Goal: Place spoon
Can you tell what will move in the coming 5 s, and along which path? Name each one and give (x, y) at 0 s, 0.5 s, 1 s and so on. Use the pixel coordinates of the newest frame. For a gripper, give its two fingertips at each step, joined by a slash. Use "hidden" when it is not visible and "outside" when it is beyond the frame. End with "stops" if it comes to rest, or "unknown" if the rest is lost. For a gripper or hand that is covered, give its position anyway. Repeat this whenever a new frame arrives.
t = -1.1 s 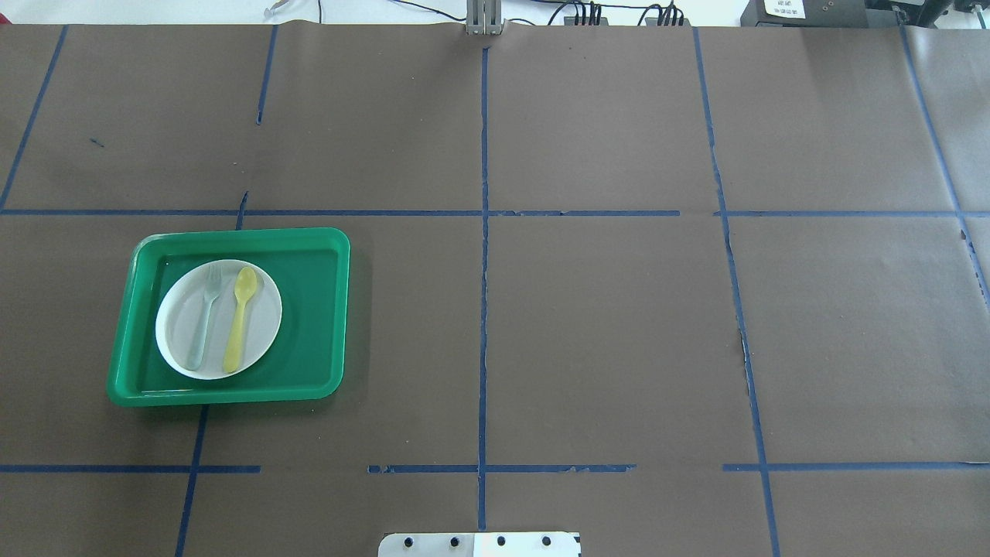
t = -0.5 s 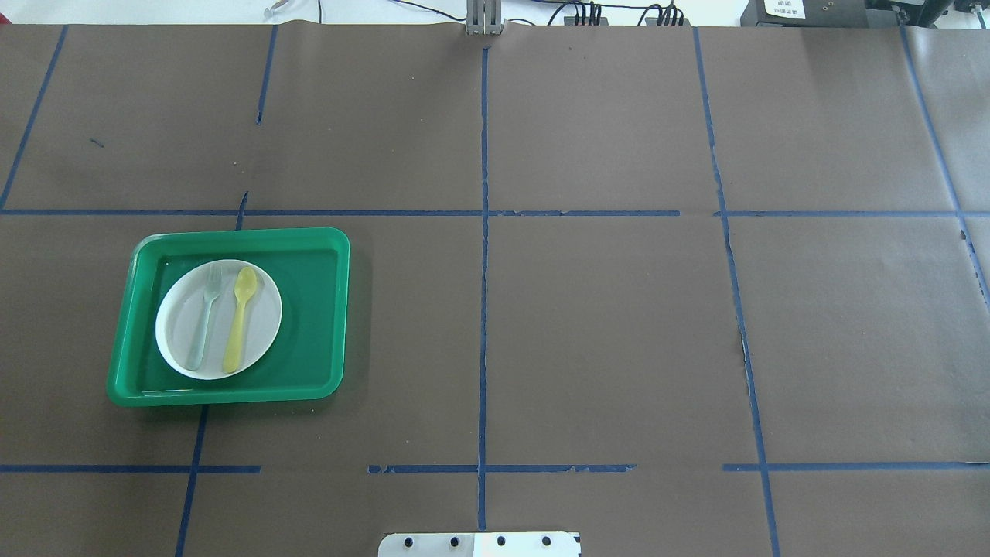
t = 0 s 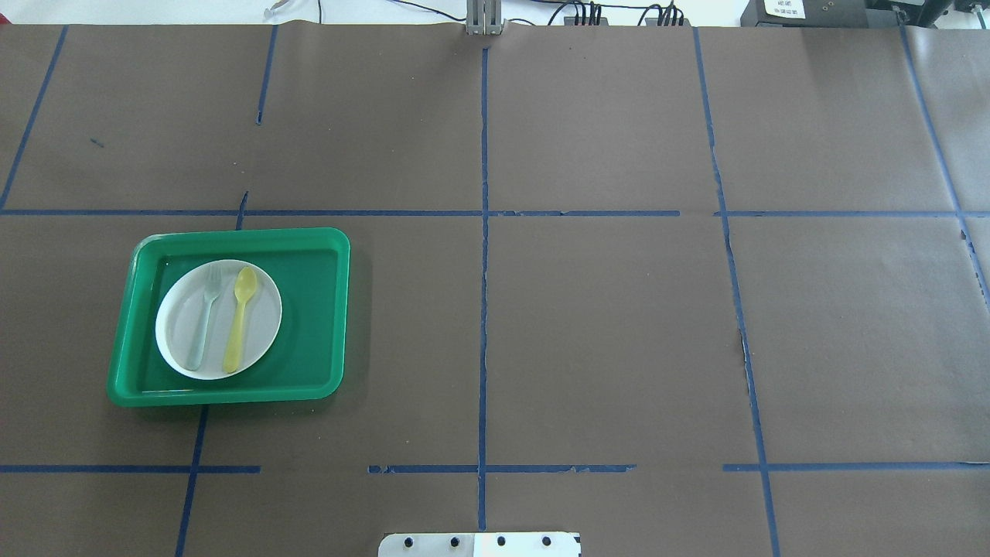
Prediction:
yellow plastic spoon: (240, 317) (240, 317) (240, 317) (240, 317) (240, 317) (237, 317) (251, 317) (281, 315) (311, 314) stops
robot's left gripper: outside (82, 238)/(142, 244) (183, 278)/(238, 280) (217, 299)/(253, 301) (226, 310)/(254, 312) (232, 313)/(250, 314) (235, 311)/(244, 312) (266, 298)/(275, 298) (308, 310)/(319, 309) (256, 276)/(307, 270) (41, 191)/(106, 202)

